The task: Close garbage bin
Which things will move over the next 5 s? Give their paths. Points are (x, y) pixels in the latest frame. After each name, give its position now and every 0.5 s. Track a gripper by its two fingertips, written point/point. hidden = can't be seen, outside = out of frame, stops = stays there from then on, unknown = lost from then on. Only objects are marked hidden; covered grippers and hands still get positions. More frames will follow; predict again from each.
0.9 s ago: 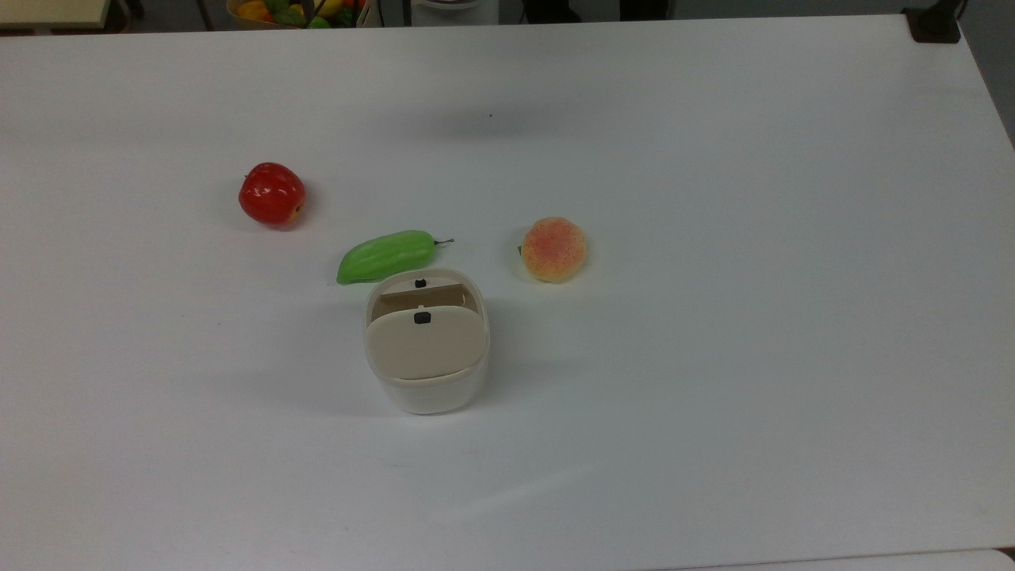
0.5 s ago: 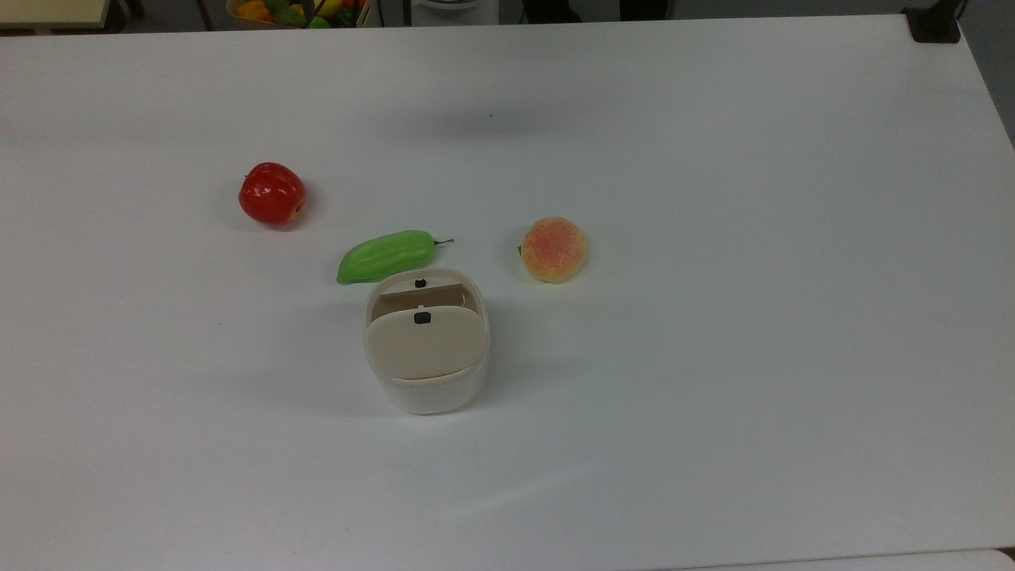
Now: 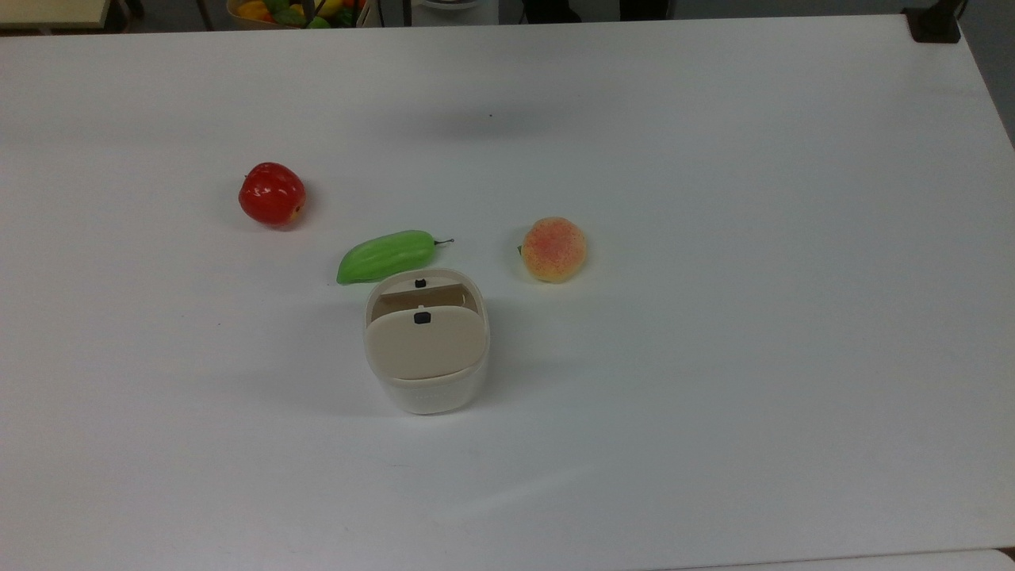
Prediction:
gripper: (317, 17)/(405, 21) (317, 17)/(406, 22) (317, 17)/(405, 22) (347, 28)/(379, 30) (367, 41)/(368, 41) (371, 89)/(372, 89) (380, 159)/(380, 159) (390, 233)/(391, 233) (385, 293)/(386, 293) (391, 321)/(392, 321) (412, 326)/(413, 326)

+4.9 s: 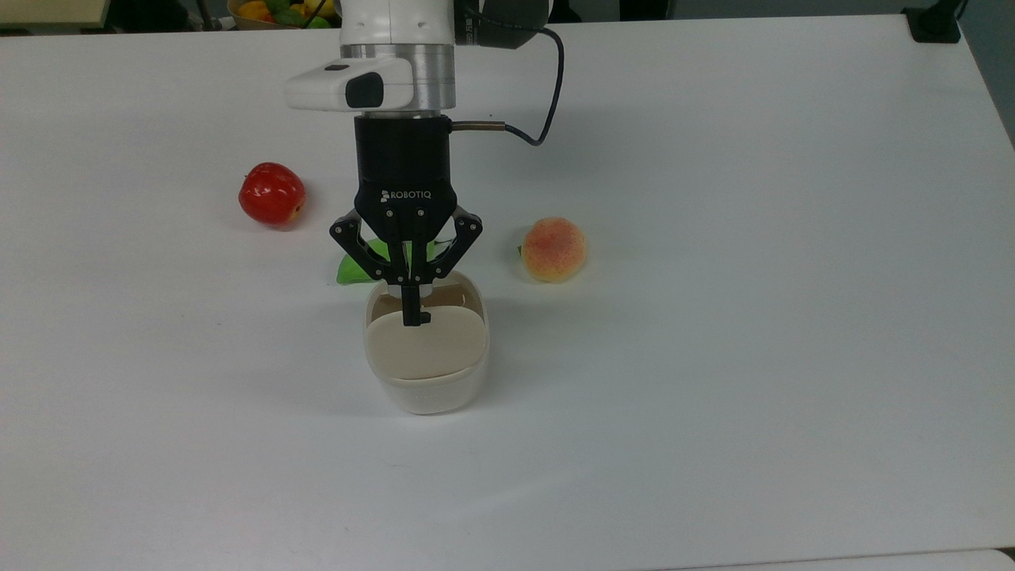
white garbage bin lid: (427, 343) (425, 338) (425, 326) stops
gripper: (412, 325)/(413, 325) (414, 326)/(415, 326) (420, 306)/(421, 306) (422, 280)/(423, 280) (414, 282)/(415, 282) (415, 288)/(416, 288) (415, 288)/(416, 288) (415, 288)/(416, 288) (412, 246)/(413, 246) (407, 107)/(408, 107) (393, 51)/(404, 52)

